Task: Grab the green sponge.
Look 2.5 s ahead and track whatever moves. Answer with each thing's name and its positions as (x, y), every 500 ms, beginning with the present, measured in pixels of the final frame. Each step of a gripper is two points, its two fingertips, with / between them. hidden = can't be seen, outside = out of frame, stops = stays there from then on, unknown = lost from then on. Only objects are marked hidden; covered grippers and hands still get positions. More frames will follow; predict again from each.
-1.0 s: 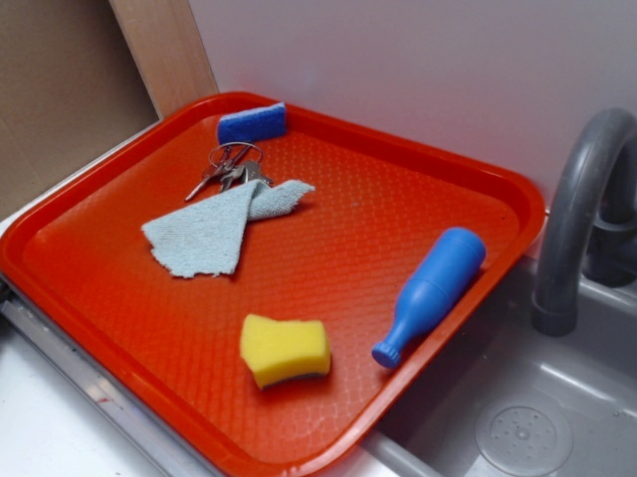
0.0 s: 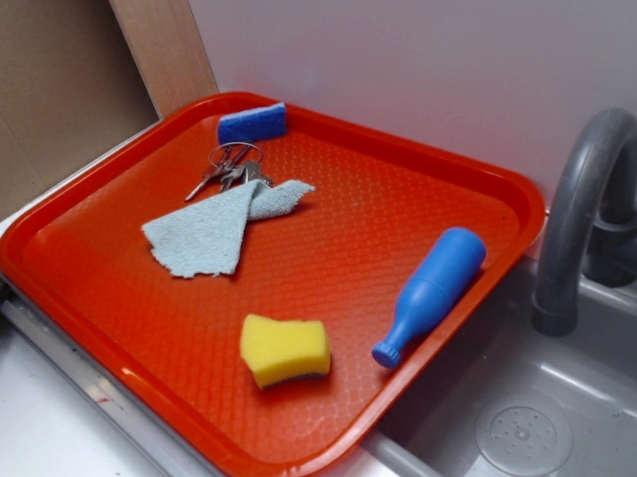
black robot gripper: outside (104, 151)/(130, 97) (169, 254)/(219, 191) (241, 366)/(274, 284) (262, 417)/(285, 321) (276, 427)/(290, 339)

